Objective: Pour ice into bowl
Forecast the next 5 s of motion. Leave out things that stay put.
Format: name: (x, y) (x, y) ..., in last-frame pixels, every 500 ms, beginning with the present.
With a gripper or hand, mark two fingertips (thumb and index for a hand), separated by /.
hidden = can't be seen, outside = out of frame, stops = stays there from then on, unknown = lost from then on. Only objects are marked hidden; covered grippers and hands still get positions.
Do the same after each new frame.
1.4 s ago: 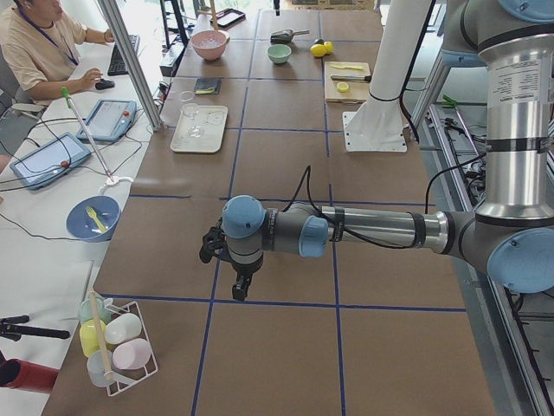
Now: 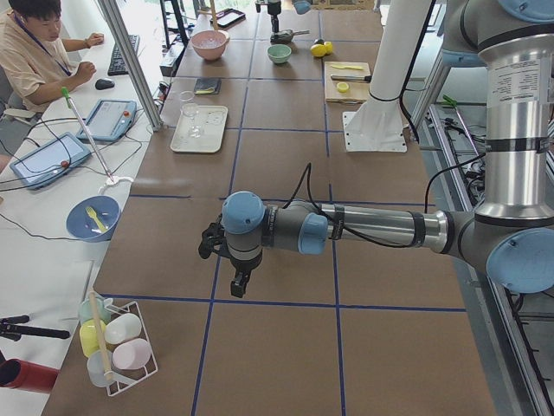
green bowl: (279, 54) (278, 54) (278, 54) (277, 58) (274, 84) (272, 110) (270, 132) (272, 142) stops
human hand on the left: (90, 64)/(95, 68) (70, 57)/(77, 60) (50, 50)/(58, 51) (33, 44)/(42, 43) (38, 46)/(46, 44) (42, 47)/(50, 45) (46, 48)/(53, 46) (49, 50)/(55, 48) (50, 50)/(57, 49) stops
human hand on the right: (99, 42)/(104, 38) (82, 42)/(87, 38) (66, 42)/(69, 37) (52, 43)/(55, 37) (53, 45)/(55, 39) (53, 48)/(55, 42) (54, 50)/(56, 45) (57, 52)/(57, 47) (56, 49)/(56, 44) (54, 45)/(54, 39) (64, 42)/(65, 36)
robot's left gripper: (242, 291)/(253, 262) (242, 291)/(253, 262) (242, 291)/(253, 262) (242, 291)/(253, 261) (242, 289)/(253, 260) (240, 285)/(252, 257) (237, 281)/(250, 253) (234, 275)/(249, 248) (234, 272)/(250, 246) (231, 254)/(250, 232) (253, 228)/(266, 206)
robot's right gripper: (277, 38)/(275, 32) (276, 47)/(275, 41) (278, 52)/(277, 48) (277, 51)/(277, 50) (271, 65)/(271, 65) (273, 101)/(273, 101) (277, 131)/(278, 131) (279, 139)/(279, 139) (274, 138)/(280, 135) (267, 105)/(277, 103) (265, 93)/(275, 91)

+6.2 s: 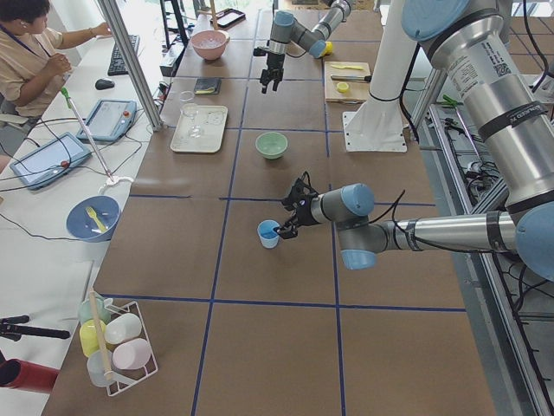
human hand on the left: (63, 56)/(69, 62) (55, 55)/(61, 57) (47, 55)/(54, 54) (43, 54)/(49, 54) (39, 54)/(45, 55) (37, 53)/(44, 54) (37, 53)/(44, 54) stops
human hand on the right: (106, 34)/(113, 31) (75, 44)/(78, 40) (51, 52)/(51, 47) (49, 52)/(47, 48) (46, 53)/(43, 48) stops
robot's left gripper: (275, 231)/(286, 211) (275, 239)/(288, 218) (276, 246)/(287, 225) (278, 247)/(286, 225) (276, 251)/(282, 229) (272, 247)/(278, 226) (268, 248)/(274, 227) (268, 243)/(273, 223) (266, 243)/(271, 223) (262, 245)/(267, 225) (261, 244)/(265, 224)

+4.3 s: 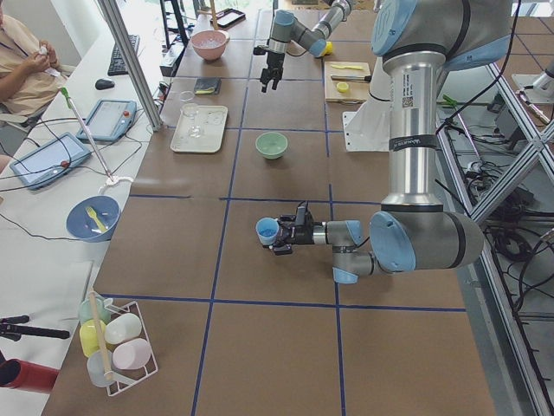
light blue cup: (267, 231) (267, 232) (266, 232) (265, 228) (265, 200) (265, 171) (266, 149) (270, 144) (269, 143) stops
human hand on the left: (41, 53)/(48, 53) (41, 53)/(48, 53) (41, 53)/(48, 53) (42, 53)/(49, 54) (43, 56)/(51, 58) (44, 59)/(52, 61) (45, 62)/(54, 65) stops
human hand on the right: (45, 49)/(42, 44) (45, 50)/(42, 45) (46, 51)/(42, 46) (46, 51)/(43, 47) (47, 54)/(44, 52) (48, 57)/(46, 57) (50, 59)/(47, 61) stops
robot's left gripper: (263, 245)/(267, 225) (262, 245)/(266, 225) (258, 245)/(262, 225) (257, 242)/(260, 226) (255, 220)/(260, 206) (254, 173)/(260, 163) (257, 150)/(264, 146) (262, 141)/(269, 144) (261, 143)/(268, 151) (258, 130)/(262, 144) (257, 132)/(260, 148)

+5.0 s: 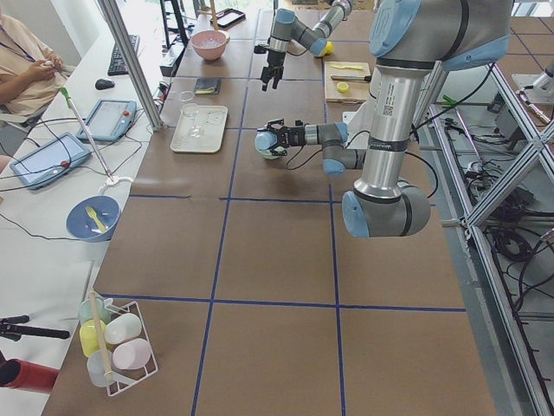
light blue cup: (266, 141) (266, 140) (266, 142) (266, 149) (265, 156) (265, 173) (265, 195) (265, 211) (266, 221) (264, 225) (262, 228)
robot's left gripper: (258, 132)/(260, 148) (258, 133)/(260, 149) (258, 129)/(260, 144) (256, 135)/(260, 147) (256, 154)/(261, 156) (256, 180)/(258, 171) (257, 206)/(259, 193) (258, 222)/(260, 208) (258, 232)/(260, 217) (256, 238)/(257, 223) (255, 239)/(257, 225)

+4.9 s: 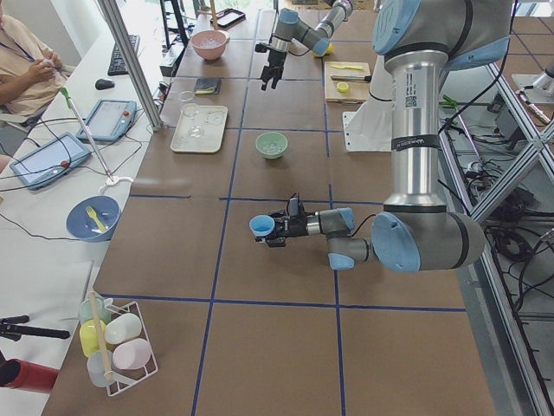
light blue cup: (262, 228) (262, 230) (263, 232) (264, 235) (266, 238) stops
robot's left gripper: (255, 239)/(257, 224) (255, 242)/(257, 227) (256, 243)/(257, 228) (257, 245)/(259, 228) (260, 251)/(263, 231) (268, 254)/(273, 234) (274, 251)/(279, 230) (285, 261)/(292, 240) (296, 270)/(308, 249) (290, 269)/(304, 249) (270, 268)/(285, 248)

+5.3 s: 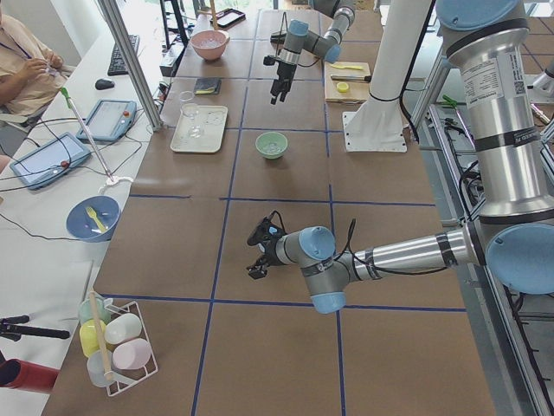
green bowl: (271, 145) (271, 145) (271, 145) (272, 146) (273, 139) (274, 132) (281, 97) (283, 76) (284, 54) (283, 57) (282, 59)
robot's left gripper: (250, 268)/(264, 246) (232, 268)/(243, 242) (245, 278)/(252, 250) (246, 278)/(254, 250) (246, 277)/(254, 249) (246, 278)/(254, 249) (246, 278)/(254, 249) (246, 278)/(254, 249) (245, 278)/(253, 249) stops
robot's right gripper: (274, 104)/(282, 101) (276, 124)/(284, 118) (276, 137)/(282, 128) (276, 144)/(281, 134) (278, 142)/(279, 139) (279, 131)/(280, 131) (286, 94)/(286, 94) (284, 63)/(284, 63) (286, 51)/(286, 51) (284, 53)/(284, 53) (284, 56)/(284, 56)

